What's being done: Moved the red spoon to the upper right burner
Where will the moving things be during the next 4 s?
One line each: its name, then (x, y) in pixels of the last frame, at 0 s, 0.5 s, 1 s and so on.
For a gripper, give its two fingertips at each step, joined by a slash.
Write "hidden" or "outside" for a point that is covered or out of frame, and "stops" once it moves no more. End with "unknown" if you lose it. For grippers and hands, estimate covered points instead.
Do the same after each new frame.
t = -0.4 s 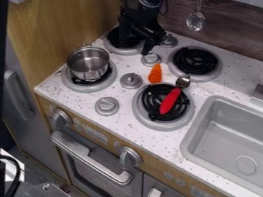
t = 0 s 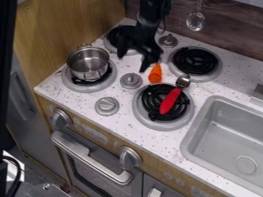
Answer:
red-handled spoon: (175, 94) (175, 94) (175, 94) (176, 92) (178, 80) (183, 74) (188, 73) (193, 72) (196, 71)
black robot gripper: (120, 58)/(141, 72) (135, 77)/(158, 89) (150, 96)/(176, 107) (162, 102)/(178, 109) (165, 87)/(177, 96) (171, 80)/(181, 89) (177, 79)/(187, 86) (184, 77)/(194, 82) (188, 76)/(198, 80)

